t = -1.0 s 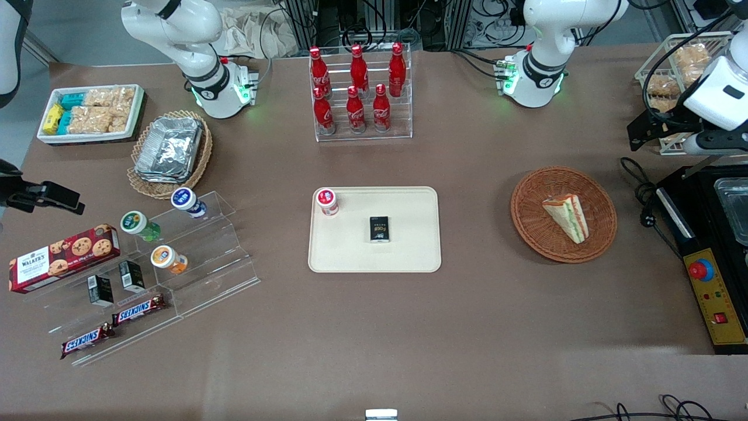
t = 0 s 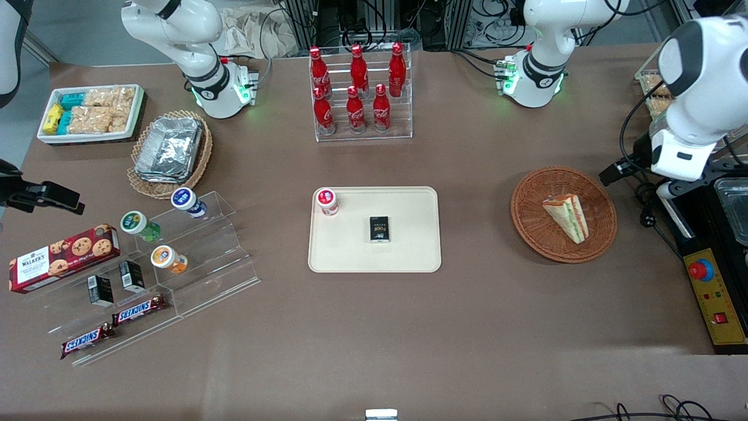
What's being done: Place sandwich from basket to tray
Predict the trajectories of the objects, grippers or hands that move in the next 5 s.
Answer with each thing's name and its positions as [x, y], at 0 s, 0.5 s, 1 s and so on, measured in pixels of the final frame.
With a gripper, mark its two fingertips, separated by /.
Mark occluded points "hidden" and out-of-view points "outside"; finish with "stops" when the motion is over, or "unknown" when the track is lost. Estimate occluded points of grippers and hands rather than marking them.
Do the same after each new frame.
wrapped triangular sandwich: [568, 216] [568, 216] [568, 216] [568, 216] [580, 211] [620, 178] [551, 192] [460, 211] [433, 226] [425, 230] [422, 230]
gripper: [606, 183]/[639, 167] [582, 204]/[603, 183] [562, 211]/[583, 192] [557, 213]/[573, 198] [572, 204]/[578, 199] [616, 166]/[624, 163] [550, 171]/[559, 169] [450, 193]/[458, 193] [428, 208]/[435, 208] [420, 216]/[430, 216] [409, 231]/[439, 223]

